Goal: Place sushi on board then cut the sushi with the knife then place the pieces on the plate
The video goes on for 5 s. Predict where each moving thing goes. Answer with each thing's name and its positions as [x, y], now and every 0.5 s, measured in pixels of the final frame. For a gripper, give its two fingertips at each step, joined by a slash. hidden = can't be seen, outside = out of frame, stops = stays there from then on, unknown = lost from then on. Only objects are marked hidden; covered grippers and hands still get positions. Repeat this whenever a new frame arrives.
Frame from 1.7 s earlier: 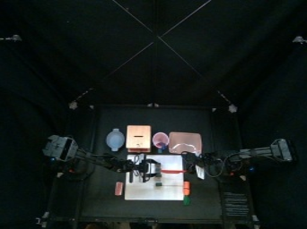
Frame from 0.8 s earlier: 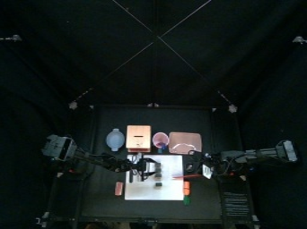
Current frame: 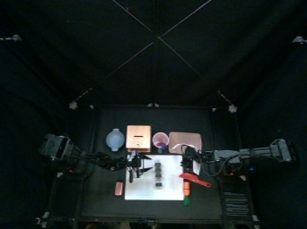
dark green sushi piece: [157, 165] [157, 165] [157, 165] [157, 165] [157, 165] [162, 163] [168, 156] [175, 146] [178, 143] stops
robot's right gripper: [181, 167]/[182, 160] [168, 169]/[169, 159] [161, 168]/[162, 158] [159, 167]/[161, 158] [160, 168]/[161, 159] [162, 165]/[163, 159] [170, 160]/[172, 154] [179, 147]/[181, 142] [180, 146]/[184, 140] [175, 160]/[177, 152] [164, 172]/[165, 164]

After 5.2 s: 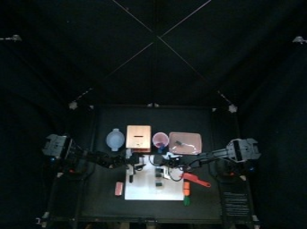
dark green sushi piece: [158, 170] [158, 170] [162, 169] [169, 164] [176, 155] [184, 146] stops
dark green sushi piece: [158, 175] [158, 175] [158, 175] [158, 175] [158, 175] [158, 175] [158, 175] [158, 175] [158, 175] [159, 176] [166, 170]
robot's right gripper: [162, 172]/[163, 164] [160, 173]/[161, 165] [160, 172]/[161, 166] [172, 168]/[174, 162] [190, 152]/[192, 146] [188, 147]/[192, 141] [182, 153]/[186, 146] [171, 171]/[172, 162] [163, 179]/[164, 171] stops

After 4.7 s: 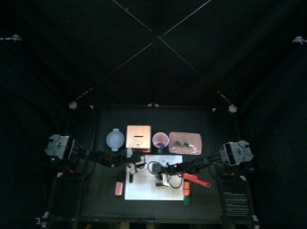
dark green sushi piece: [159, 176] [172, 165] [185, 154] [195, 145] hidden [196, 144] stops
robot's right gripper: [161, 180]/[162, 172] [168, 174]/[169, 168] [190, 153]/[193, 148] [197, 149]/[201, 143] [192, 150]/[197, 144] [175, 175]/[175, 166] [165, 185]/[165, 174] [161, 190]/[161, 179] [162, 187]/[162, 180] [176, 167]/[177, 160] [187, 144]/[191, 138]

